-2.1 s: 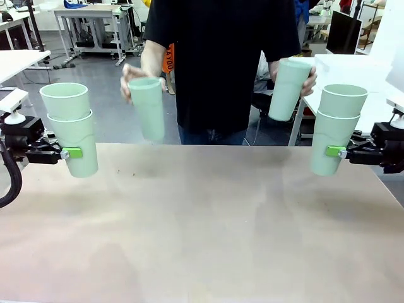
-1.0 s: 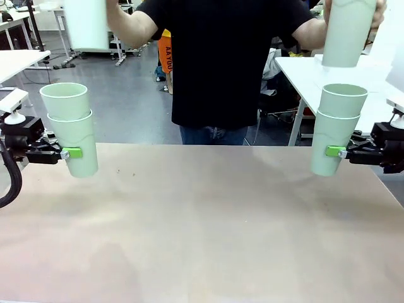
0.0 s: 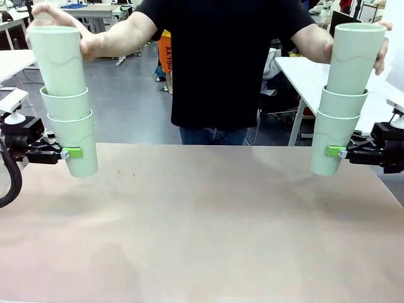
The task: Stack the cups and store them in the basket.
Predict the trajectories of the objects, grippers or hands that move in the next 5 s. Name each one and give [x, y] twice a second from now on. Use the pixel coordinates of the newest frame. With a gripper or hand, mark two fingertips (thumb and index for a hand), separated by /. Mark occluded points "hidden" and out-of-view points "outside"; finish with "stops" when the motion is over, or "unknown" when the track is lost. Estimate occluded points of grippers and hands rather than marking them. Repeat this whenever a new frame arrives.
light green cup: [61, 68] [63, 88] [63, 97] stops
light green cup: [352, 64] [349, 80] [346, 93] [344, 97] stops
hand on the left: [82, 48]/[32, 11] [85, 71]/[34, 36] [86, 81]/[34, 49] [90, 57]/[55, 34] [129, 79]/[115, 74] [165, 120]/[160, 123] [174, 133]/[170, 136] [175, 134]/[169, 138] [177, 134]/[171, 137] [186, 135]/[180, 139] [208, 133]/[202, 136]
hand on the right: [328, 52]/[389, 26] [326, 68]/[387, 47] [322, 80]/[383, 62] [333, 61]/[375, 50] [327, 81]/[343, 75] [272, 120]/[277, 119] [244, 130]/[246, 132] [244, 128]/[246, 131] [243, 133]/[246, 136] [243, 122]/[245, 126] outside

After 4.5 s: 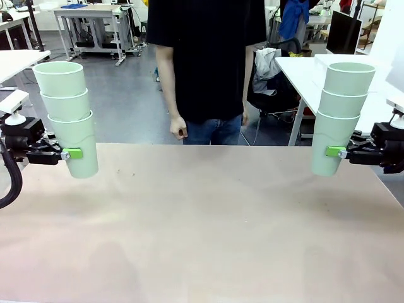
white plastic basket: [350, 73] [350, 73] [350, 73] [350, 73] [350, 73] [350, 73] [350, 73] [350, 73] [347, 71] [330, 62] [324, 40]
hand on the left: [186, 135]/[180, 139] [208, 133]/[202, 136] [229, 130]/[224, 133] [257, 116]/[253, 119] [278, 106]/[275, 110] [312, 79]/[313, 85] [372, 40]/[375, 49] [365, 59]/[390, 62] [366, 61]/[385, 66] [361, 63]/[367, 68] [339, 29]/[344, 39]
hand on the right: [243, 122]/[245, 126] outside outside outside outside outside [316, 61]/[318, 67] [319, 58]/[321, 68] [316, 55]/[314, 63] [311, 37]/[314, 44] [309, 18]/[312, 27]

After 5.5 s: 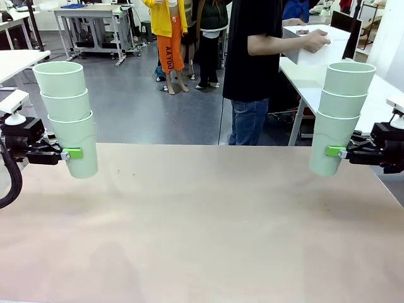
white plastic basket: [316, 45] [319, 46] [297, 58] [276, 70] [254, 78] [231, 84] [215, 97] [218, 118] [216, 148] stops
hand on the left: [327, 33]/[330, 42] [323, 32]/[323, 40] [284, 41]/[284, 51] [245, 50]/[246, 62] [207, 55]/[208, 67] [177, 57]/[177, 68] [159, 66]/[161, 77] [154, 86]/[160, 95] [145, 114]/[153, 121] [145, 119]/[154, 124] [146, 116]/[154, 121]
hand on the right: [305, 24]/[307, 32] [318, 23]/[324, 25] [310, 33]/[312, 39] [301, 44]/[301, 53] [292, 53]/[289, 62] [280, 61]/[276, 70] [272, 76]/[267, 86] [282, 94]/[276, 103] [287, 120]/[280, 128] [285, 117]/[279, 126] [285, 115]/[278, 122]

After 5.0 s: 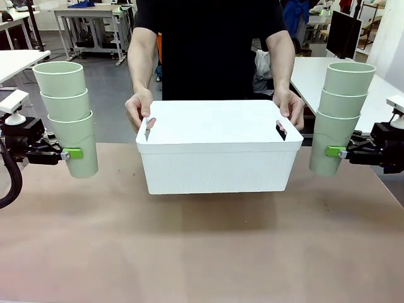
light green cup: [64, 98] [64, 98] [64, 98] [64, 98] [64, 98] [70, 81] [107, 38] [165, 49] [201, 83] [222, 111] [230, 135]
light green cup: [69, 119] [69, 119] [69, 119] [69, 119] [69, 119] [73, 105] [101, 66] [149, 70] [182, 99] [202, 122] [210, 142]
light green cup: [74, 143] [74, 143] [74, 143] [74, 143] [74, 143] [76, 130] [96, 94] [133, 89] [163, 113] [182, 133] [189, 150]
hand on the left: [146, 116]/[154, 121] [144, 116]/[152, 120] [142, 119]/[151, 122] [144, 130]/[154, 132] [143, 134]/[154, 136] [142, 135]/[153, 136] [141, 135]/[152, 137] [141, 137]/[152, 139] stops
hand on the right: [285, 115]/[278, 122] [283, 117]/[276, 124] [283, 114]/[277, 122] [281, 95]/[278, 105] [280, 95]/[277, 104] [279, 98]/[276, 106] [279, 100]/[276, 108] [279, 103]/[276, 111] stops
robot's left gripper: [83, 153]/[94, 137] [83, 153]/[94, 137] [83, 153]/[94, 137] [83, 153]/[94, 137] [83, 153]/[94, 137] [81, 138]/[91, 122] [101, 104]/[109, 91] [145, 106]/[147, 92] [175, 132]/[175, 117] [189, 151]/[189, 136] [197, 170]/[197, 155]

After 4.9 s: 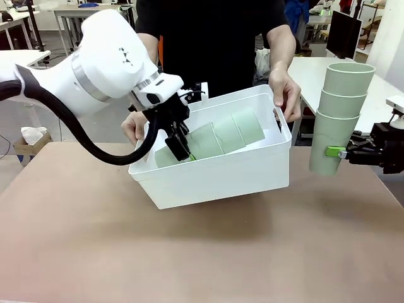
light green cup: [230, 133] [232, 141] [228, 151] [222, 161] [222, 167] [221, 166] [221, 165] hidden hidden hidden hidden
light green cup: [210, 141] [212, 148] [208, 157] [203, 167] [203, 173] [203, 171] [202, 170] hidden hidden hidden hidden
light green cup: [189, 149] [191, 156] [188, 164] [183, 173] [185, 178] [184, 176] [183, 174] hidden hidden hidden hidden
white plastic basket: [213, 147] [213, 146] [214, 147] [216, 149] [216, 148] [215, 147] [213, 144] [210, 139] [210, 138] stops
hand on the left: [140, 138]/[150, 141] [140, 138]/[150, 139] [142, 140]/[152, 140] [145, 142]/[155, 141] [145, 141]/[155, 140] [144, 135]/[153, 134] [141, 122]/[150, 124] [137, 108]/[146, 112] [138, 104]/[147, 108] [142, 96]/[149, 101] [146, 89]/[152, 94]
hand on the right: [278, 104]/[276, 112] [277, 102]/[274, 109] [277, 105]/[274, 112] [278, 111]/[275, 117] [278, 111]/[276, 117] [280, 111]/[277, 117] [281, 111]/[277, 118] [282, 110]/[276, 117] [282, 111]/[276, 119] [283, 119]/[275, 126] [284, 127]/[275, 133]
robot's left gripper: [195, 167]/[196, 151] [201, 177]/[201, 161] [203, 179]/[203, 161] [202, 177]/[202, 158] [199, 161]/[200, 143] [164, 104]/[170, 88] [61, 94]/[76, 76] [24, 104]/[44, 86] stops

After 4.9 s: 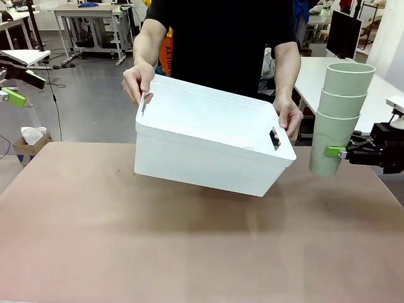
light green cup: [344, 97] [344, 97] [344, 97] [324, 75] [300, 49] [260, 49] [216, 67] [202, 88] [206, 107] [207, 118] [207, 129]
light green cup: [338, 118] [338, 118] [338, 118] [321, 98] [301, 74] [267, 72] [229, 85] [217, 101] [223, 118] [224, 127] [224, 137]
light green cup: [332, 141] [332, 141] [332, 141] [319, 122] [303, 98] [274, 94] [243, 103] [233, 114] [240, 128] [241, 136] [242, 144]
white plastic basket: [210, 136] [211, 134] [211, 135] [212, 136] [212, 138] [212, 139] [213, 140] [215, 141] [215, 141] [215, 143] [214, 145]
hand on the left: [145, 90]/[151, 95] [150, 85]/[155, 90] [151, 83]/[156, 89] [151, 84]/[157, 90] [151, 86]/[157, 91] [151, 88]/[157, 93] [152, 90]/[158, 95] [154, 91]/[160, 95] [154, 92]/[159, 97] [155, 95]/[160, 99] [155, 98]/[160, 102]
hand on the right: [283, 126]/[275, 133] [284, 130]/[275, 135] [284, 133]/[275, 137] [285, 134]/[275, 139] [287, 135]/[276, 140] [287, 136]/[276, 141] [288, 138]/[276, 143] [290, 138]/[278, 142] [290, 139]/[278, 142] [290, 144]/[277, 145] [291, 148]/[277, 147]
robot's right gripper: [318, 139]/[326, 150] [318, 139]/[326, 150] [318, 139]/[326, 150] [328, 114]/[335, 124] [308, 88]/[310, 98] [267, 90]/[263, 102] [241, 101]/[234, 115] [231, 112]/[224, 127] [240, 127]/[233, 144] [241, 138]/[235, 156] [241, 145]/[235, 164]

